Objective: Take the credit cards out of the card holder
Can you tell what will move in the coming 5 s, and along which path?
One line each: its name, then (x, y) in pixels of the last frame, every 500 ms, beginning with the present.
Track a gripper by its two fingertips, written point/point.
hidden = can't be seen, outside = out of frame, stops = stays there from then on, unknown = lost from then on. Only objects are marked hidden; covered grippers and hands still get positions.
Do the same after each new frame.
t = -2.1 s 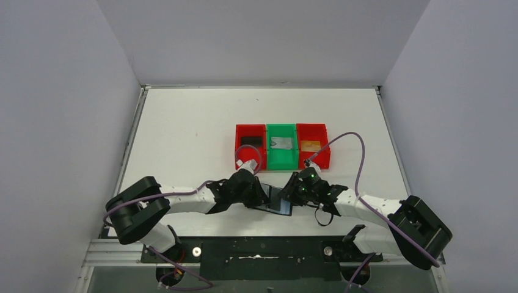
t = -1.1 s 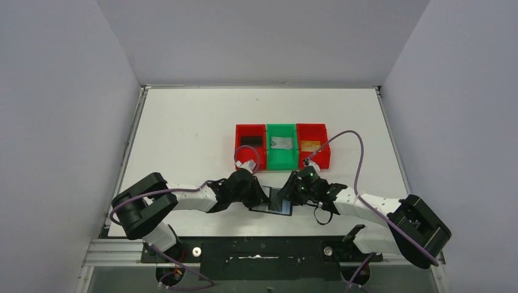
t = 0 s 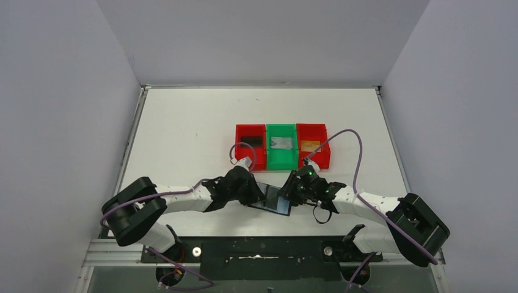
black credit card: (272, 198) (275, 199) (276, 199) (275, 199) (274, 199) (271, 198) (269, 197) (266, 197) stops
robot's left gripper: (266, 199)/(266, 198) (266, 198)/(268, 197) (265, 196)/(269, 194) (270, 196)/(273, 195) (272, 194)/(272, 194) (267, 192)/(267, 192) (265, 194)/(265, 194) (261, 195)/(261, 195) (259, 195)/(259, 195) stops

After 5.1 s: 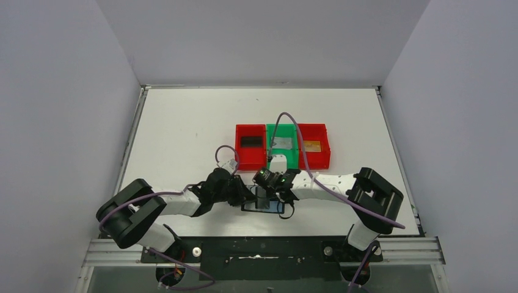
black credit card: (262, 197) (260, 197) (256, 197) (254, 197) (255, 197) (251, 195) (243, 184) (236, 176) (237, 173) (242, 173) (246, 173)
robot's left gripper: (257, 199)/(257, 198) (256, 198)/(256, 198) (250, 198)/(250, 198) (249, 198)/(249, 198) (251, 197)/(251, 197) (255, 199)/(255, 199) (244, 189)/(244, 189) (235, 178)/(235, 178) (238, 176)/(238, 176) (245, 179)/(245, 179) (246, 178)/(246, 178)
robot's right gripper: (273, 195)/(273, 195) (273, 195)/(273, 195) (273, 195)/(273, 195) (267, 193)/(269, 193) (265, 196)/(267, 196) (264, 196)/(265, 196) (270, 191)/(273, 191) (260, 173)/(275, 176) (255, 162)/(265, 162) (249, 165)/(253, 166) (248, 169)/(249, 170)

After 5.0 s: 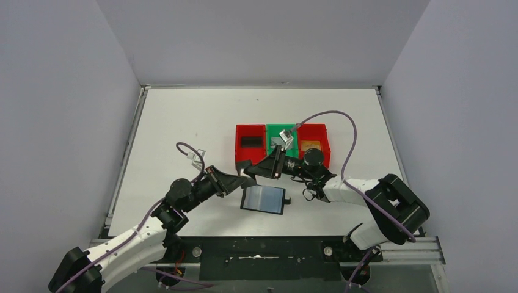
black credit card: (246, 173) (248, 173) (251, 161) hidden hidden hidden hidden (252, 144) stops
robot's left gripper: (246, 178)/(246, 178) (248, 179)/(248, 179) (237, 179)/(244, 177) (214, 190)/(227, 183) (214, 195)/(227, 188) (212, 196)/(226, 188) (211, 196)/(224, 189) (210, 197)/(224, 189) (217, 198)/(231, 191) (223, 197)/(237, 191) (224, 196)/(237, 189)
robot's right gripper: (248, 170)/(249, 171) (250, 173)/(250, 174) (252, 169)/(252, 169) (251, 145)/(251, 145) (250, 149)/(250, 149) (248, 145)/(248, 145) (251, 141)/(251, 140) (252, 143)/(252, 136) (249, 138)/(254, 126) (259, 181)/(268, 179) (256, 191)/(268, 188)

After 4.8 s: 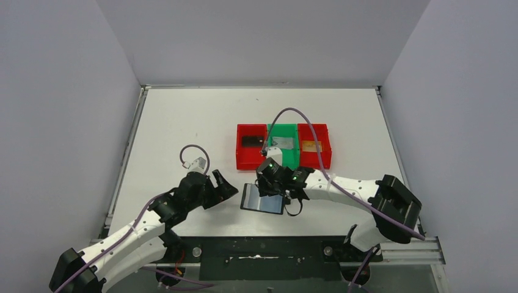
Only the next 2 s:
robot's left gripper: (224, 197)/(237, 190) (225, 196)/(238, 189) (225, 196)/(238, 190) (223, 195)/(236, 189) (207, 174)/(225, 165)
robot's right gripper: (259, 190)/(268, 188) (262, 197)/(274, 194) (271, 199)/(277, 198) (269, 196)/(281, 194) (291, 158)/(314, 163)

